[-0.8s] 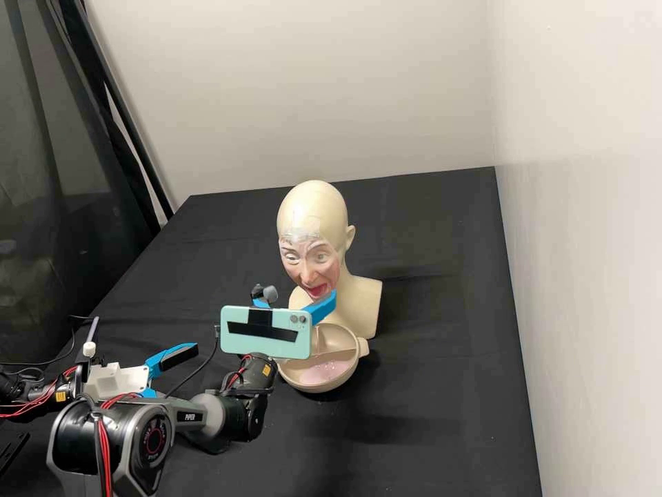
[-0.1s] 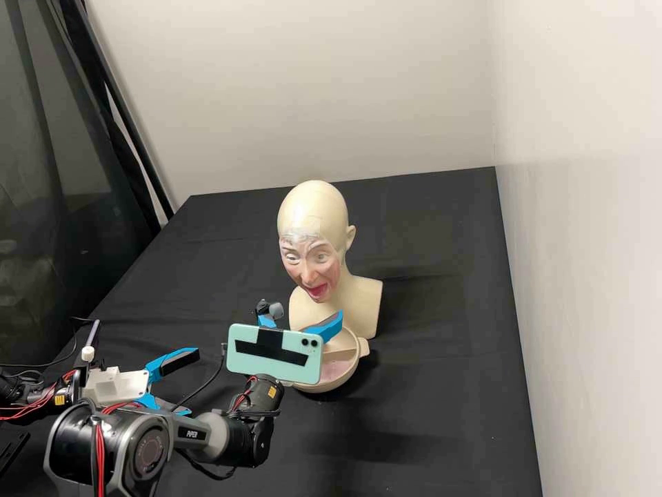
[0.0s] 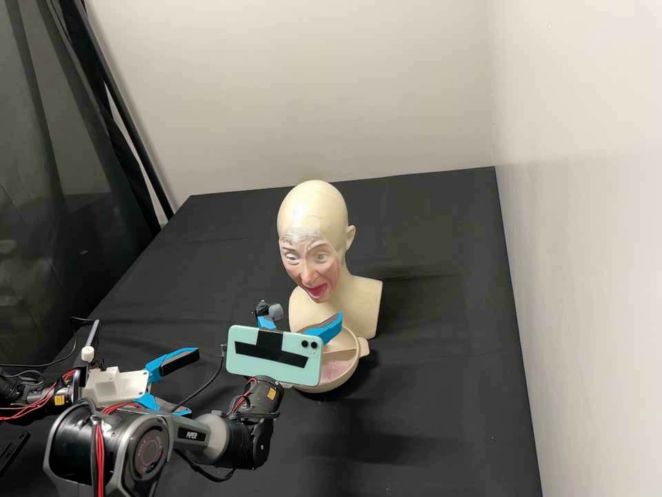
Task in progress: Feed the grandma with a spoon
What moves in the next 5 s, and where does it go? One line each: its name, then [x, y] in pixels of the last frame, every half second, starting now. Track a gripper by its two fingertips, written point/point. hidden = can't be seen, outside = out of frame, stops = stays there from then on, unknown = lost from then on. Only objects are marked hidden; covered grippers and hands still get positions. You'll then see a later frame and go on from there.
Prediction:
left gripper: [198, 353]/[190, 412] [198, 355]/[190, 415] [199, 359]/[189, 419] [199, 360]/[189, 420] [199, 360]/[189, 420] [199, 360]/[189, 420] [199, 363]/[190, 423] [200, 365]/[192, 426] [202, 368]/[194, 429] stops
right gripper: [263, 304]/[341, 314] [267, 304]/[336, 313] [274, 304]/[330, 311] [283, 305]/[323, 309] [294, 323]/[324, 325] [311, 336]/[331, 339] [318, 350]/[334, 352] [320, 354]/[335, 355] [319, 351]/[333, 352] [320, 349]/[333, 350] [322, 341]/[334, 342]

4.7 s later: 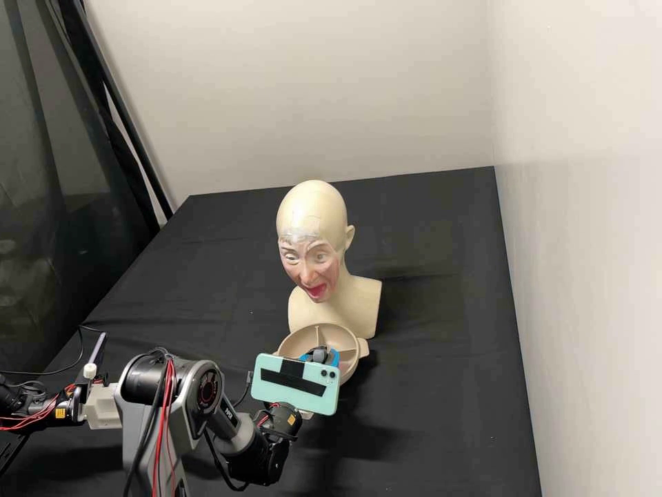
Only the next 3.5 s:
right gripper: [321, 348]/[333, 349] [322, 336]/[335, 338] [324, 325]/[338, 327] [324, 312]/[339, 315] [322, 298]/[336, 300] [320, 283]/[333, 285] [320, 275]/[332, 276] [320, 270]/[332, 271]

